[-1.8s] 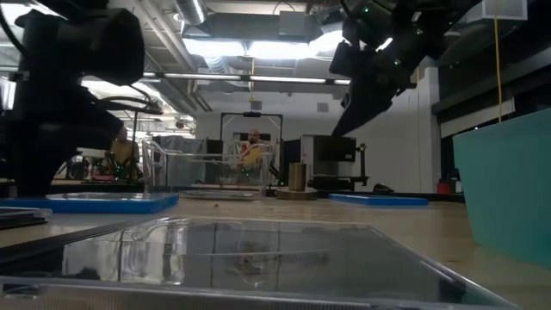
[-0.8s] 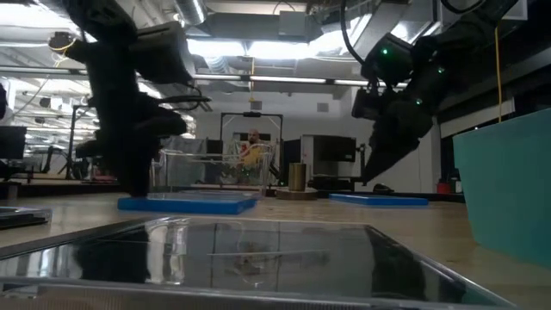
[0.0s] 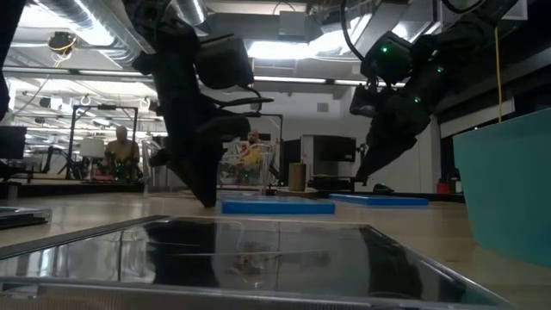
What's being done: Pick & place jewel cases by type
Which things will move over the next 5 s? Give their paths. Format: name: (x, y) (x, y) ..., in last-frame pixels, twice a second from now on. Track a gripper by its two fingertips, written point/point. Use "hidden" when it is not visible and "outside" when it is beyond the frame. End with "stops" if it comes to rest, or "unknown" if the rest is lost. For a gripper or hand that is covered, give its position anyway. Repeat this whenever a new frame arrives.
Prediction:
blue plastic disc case: (276, 205) (276, 205) (278, 205) (282, 205) stops
robot's left gripper: (210, 206)/(210, 206) (211, 209)/(211, 209) (214, 208)/(214, 208) (219, 203)/(219, 203) (205, 154)/(205, 154) (217, 166)/(220, 164) (222, 168)/(239, 156) (238, 195)/(261, 177) (253, 200)/(275, 179) (257, 188)/(278, 166) (201, 193)/(227, 178)
robot's right gripper: (356, 177)/(356, 177) (349, 209)/(349, 209) (340, 209)/(340, 209) (340, 209)/(340, 209) (338, 208)/(338, 209) (337, 215)/(337, 215) (330, 211)/(330, 211) (330, 210)/(329, 210) (330, 209)/(329, 209) (330, 216)/(330, 216) (328, 216)/(327, 216)

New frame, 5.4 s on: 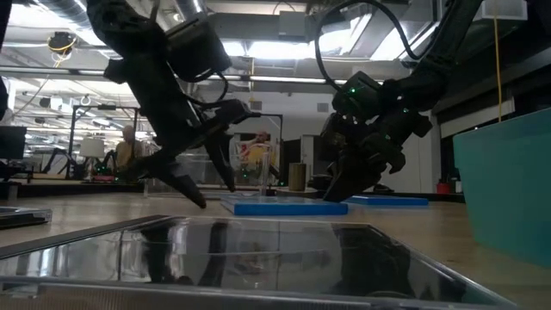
blue plastic disc case: (285, 206) (288, 206) (281, 199) (277, 180) (272, 159) (266, 139) (251, 80) (246, 27) hidden hidden hidden
robot's left gripper: (206, 206)/(231, 193) (228, 212)/(252, 196) (235, 197)/(257, 181) (257, 168)/(276, 149) (256, 169)/(262, 164) (257, 129)/(258, 127) (237, 64)/(238, 62) (231, 21)/(232, 19) outside outside outside
robot's right gripper: (328, 216)/(327, 216) (328, 216)/(328, 216) (327, 215)/(327, 215) (324, 214)/(324, 214) (324, 214)/(324, 214) (333, 197)/(333, 197) (328, 136)/(328, 136) (331, 102)/(331, 102) (333, 92)/(333, 92) stops

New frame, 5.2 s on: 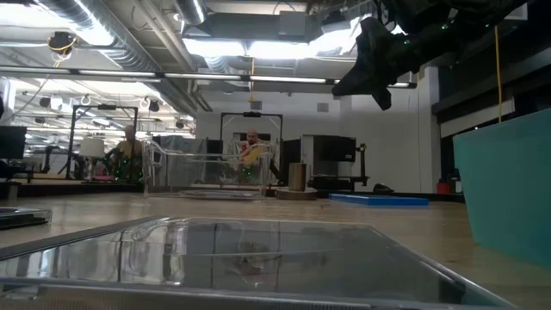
robot's right gripper: (332, 92)/(333, 92) (333, 93)/(333, 93) (333, 93)/(333, 94) (333, 94)/(333, 95) (333, 94)/(333, 95) (333, 94)/(333, 95) (333, 93)/(333, 94) (331, 90)/(331, 90) (323, 67)/(323, 68) (319, 16)/(318, 33) outside/(320, 3)

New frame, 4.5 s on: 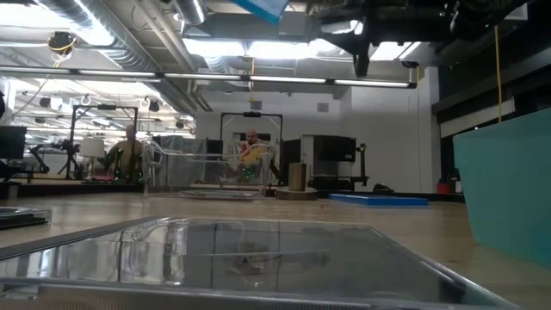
blue plastic disc case: (257, 2) (265, 0) (286, 0) (294, 0) (296, 1) (301, 1) (329, 7) hidden hidden hidden hidden
robot's right gripper: (319, 16)/(318, 33) outside/(320, 3) outside outside outside outside (337, 1)/(335, 8) outside outside outside outside

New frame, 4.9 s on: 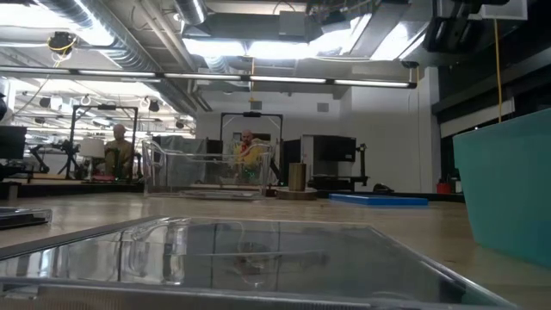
blue plastic disc case: hidden (525, 50) (537, 65) (545, 74) (546, 71) (547, 69) hidden hidden hidden hidden hidden
robot's right gripper: outside outside outside outside outside outside (432, 53)/(424, 60) (376, 125)/(376, 126) (375, 160)/(376, 160) (381, 191)/(381, 191) (380, 200)/(380, 200)

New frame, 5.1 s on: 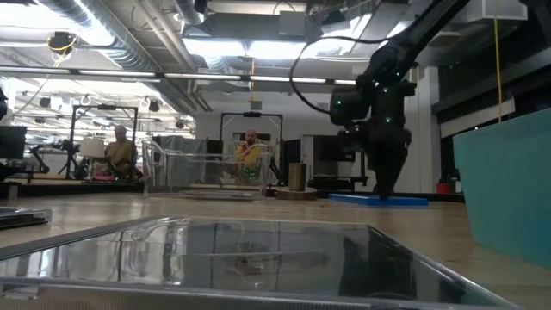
blue plastic disc case: (378, 200) (378, 200) (378, 200) (378, 200) (378, 200) (379, 202) (378, 202) (377, 202) (380, 204) (378, 207) (373, 211)
robot's right gripper: (381, 200)/(381, 200) (367, 177)/(367, 177) (374, 192)/(374, 192) (380, 192)/(380, 192) (381, 200)/(381, 200) (383, 199)/(383, 199) (363, 191)/(363, 191) (348, 175)/(348, 175) (365, 201)/(365, 201) (357, 205)/(357, 205) (345, 223)/(345, 223)

